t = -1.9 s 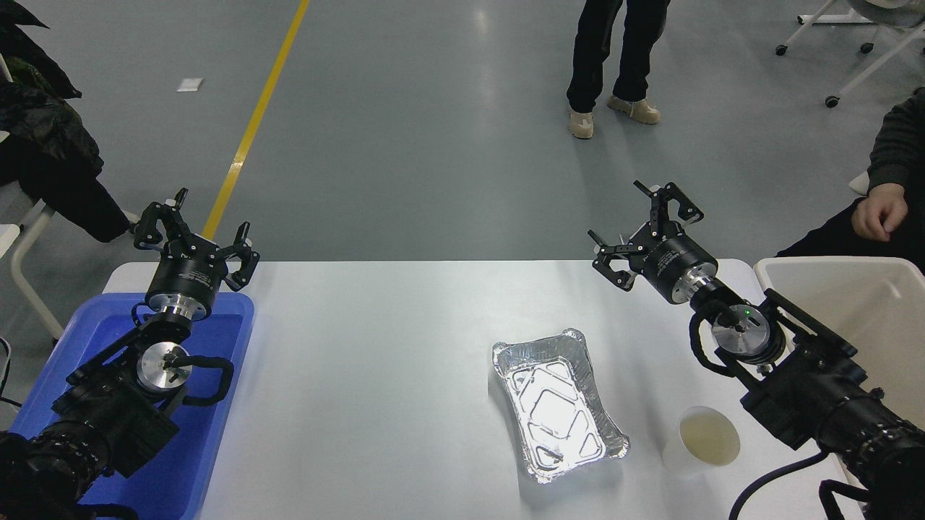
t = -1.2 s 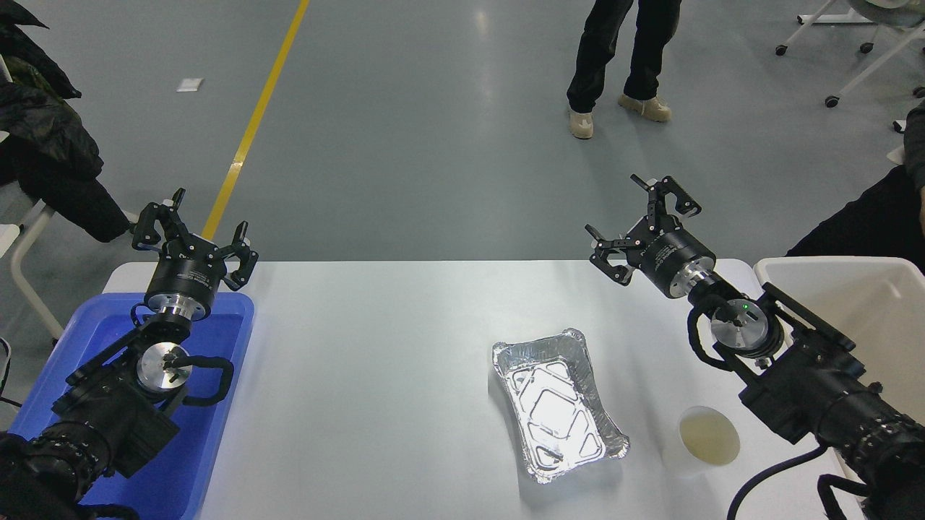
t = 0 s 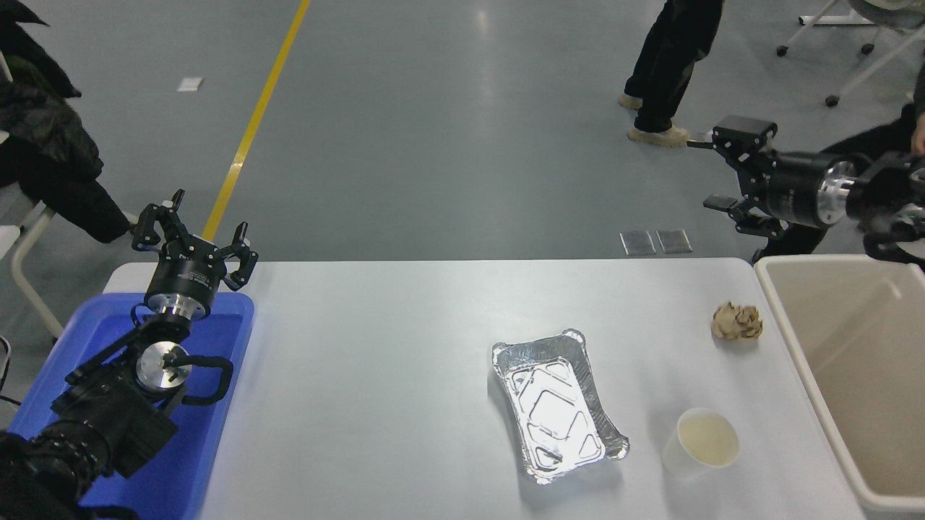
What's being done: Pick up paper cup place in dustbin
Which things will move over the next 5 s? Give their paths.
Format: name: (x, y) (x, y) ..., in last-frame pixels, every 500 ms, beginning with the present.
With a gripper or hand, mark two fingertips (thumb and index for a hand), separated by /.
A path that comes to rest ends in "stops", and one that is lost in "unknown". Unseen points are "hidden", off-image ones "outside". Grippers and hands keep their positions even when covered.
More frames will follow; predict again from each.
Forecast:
white paper cup: (702, 442) (702, 442) (702, 442) (702, 442) (702, 442) (702, 442) (702, 442) (702, 442) (702, 442) (696, 433) (705, 395)
multicoloured puzzle cube: hidden hidden (918, 175) hidden (856, 178) (854, 188) (853, 188) (869, 160) hidden hidden hidden
person's hand: (922, 147)/(919, 156) (924, 150)/(921, 160) (911, 166)/(902, 183) (888, 167)/(874, 183) (874, 170)/(850, 182) (853, 180)/(836, 196) (847, 180)/(832, 196) (874, 149)/(848, 165) outside outside outside
robot's right gripper: (695, 152)/(713, 207) (746, 240)/(809, 262) (749, 322)/(822, 324) (721, 355)/(796, 346) (694, 388)/(764, 390) (689, 412)/(751, 409) (702, 430)/(761, 422) (713, 443)/(759, 437) (724, 448)/(724, 448) (719, 441)/(719, 441) (726, 399)/(726, 399)

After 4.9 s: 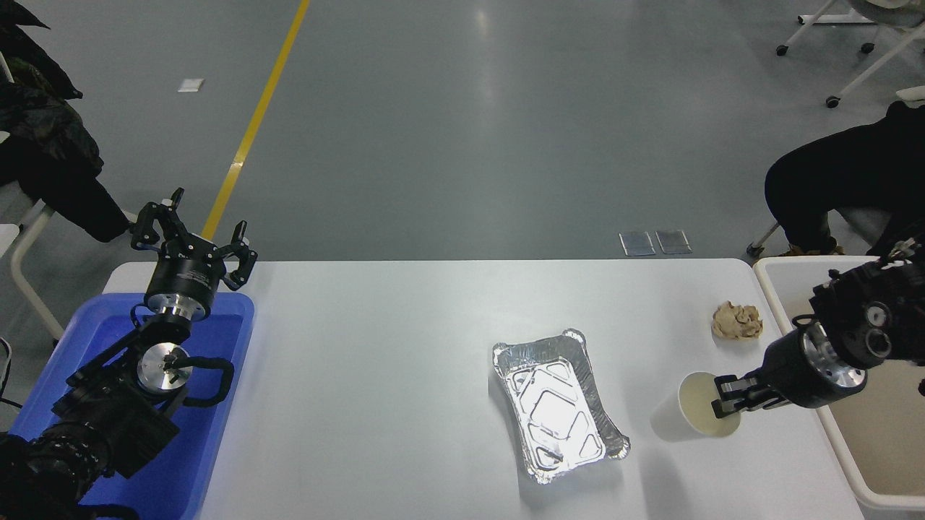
white paper cup: (697, 407) (739, 344) (782, 255) (840, 149) (900, 127) (912, 207) (892, 301) (891, 360) hidden hidden hidden
robot's right gripper: (720, 411)/(720, 411) (768, 341)/(768, 341) (818, 280)/(818, 280) (872, 136)/(872, 136) outside (920, 249)/(920, 249) (888, 331)/(888, 331) (891, 375)/(888, 408) (890, 359)/(880, 415) (821, 230)/(818, 286) (724, 130)/(764, 172)

